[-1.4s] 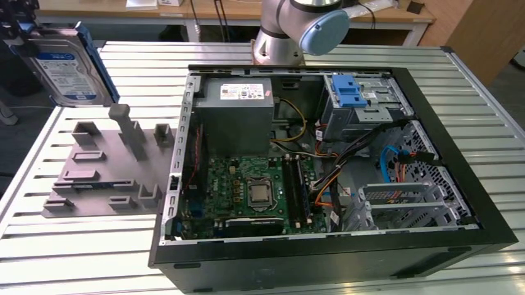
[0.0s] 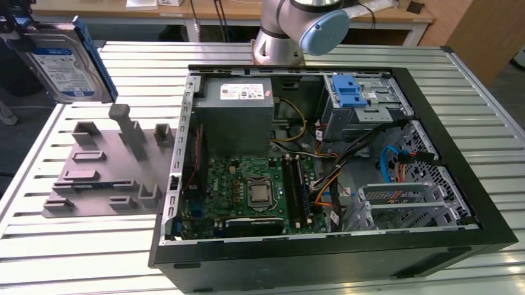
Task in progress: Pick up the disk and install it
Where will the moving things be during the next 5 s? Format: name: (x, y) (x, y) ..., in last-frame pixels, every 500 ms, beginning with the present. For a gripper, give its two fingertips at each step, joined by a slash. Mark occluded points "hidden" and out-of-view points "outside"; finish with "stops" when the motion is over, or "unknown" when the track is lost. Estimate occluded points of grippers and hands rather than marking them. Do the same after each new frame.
hard disk in blue caddy: (63, 62) (62, 61) (61, 59) (60, 57) (59, 56) (58, 54) (57, 53) (57, 51) (56, 50) (55, 48) (54, 46)
black robot gripper: (26, 49)/(30, 43) (25, 47)/(29, 40) (24, 45)/(28, 38) (22, 43)/(26, 36) (21, 41)/(25, 34) (19, 38)/(23, 32) (18, 36)/(22, 30) (17, 35)/(21, 28) (16, 34)/(20, 27) (14, 31)/(18, 24) (13, 29)/(17, 22)

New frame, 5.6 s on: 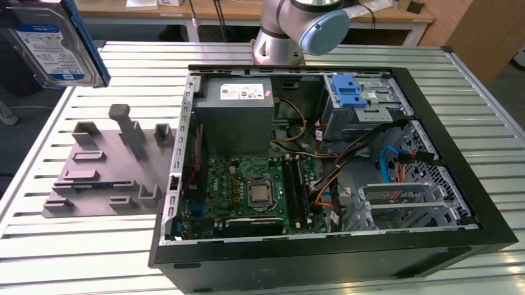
hard disk in blue caddy: (53, 44) (52, 42) (50, 39) (48, 37) (47, 34) (46, 32) (45, 29) (43, 27) (42, 24) (40, 21) (39, 19)
black robot gripper: (11, 26)/(15, 20) (9, 24)/(13, 17) (7, 20)/(11, 14) (4, 16)/(8, 10) (2, 13)/(6, 7) (1, 11)/(5, 4) outside outside outside outside outside

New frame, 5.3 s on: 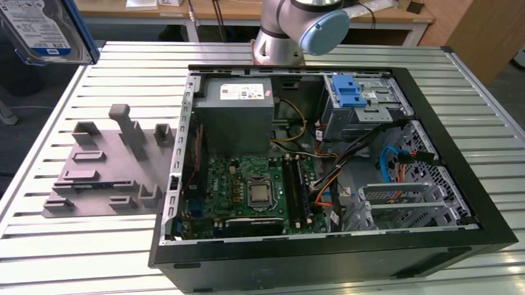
hard disk in blue caddy: (38, 18) (36, 16) (35, 13) (34, 10) (32, 7) (28, 2) (25, 1) (24, 3) (26, 5) (28, 7) (30, 9)

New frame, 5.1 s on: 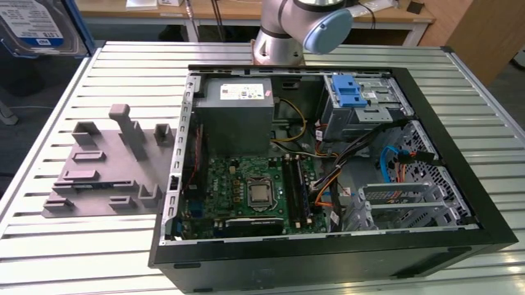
hard disk in blue caddy: (30, 10) (36, 10) (41, 11) (44, 11) (47, 11) (49, 11) (52, 11) (54, 11) (57, 11) stops

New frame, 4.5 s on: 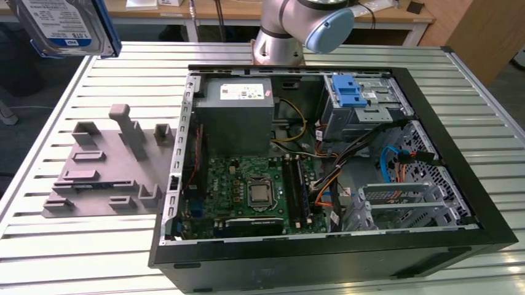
hard disk in blue caddy: (59, 11) (61, 11) (63, 11) (65, 11) (67, 11) (69, 11) (71, 11) (73, 11) (75, 11) stops

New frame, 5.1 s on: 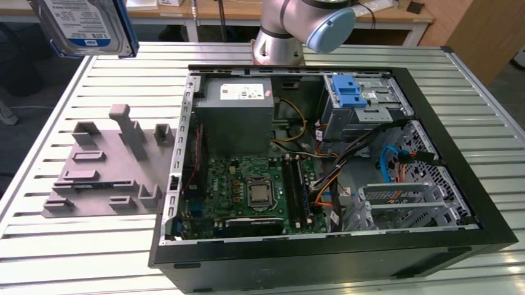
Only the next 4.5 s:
hard disk in blue caddy: (80, 11) (82, 11) (84, 11) (87, 11) (89, 11) (93, 12) (98, 14) (102, 16) (107, 18) (113, 21)

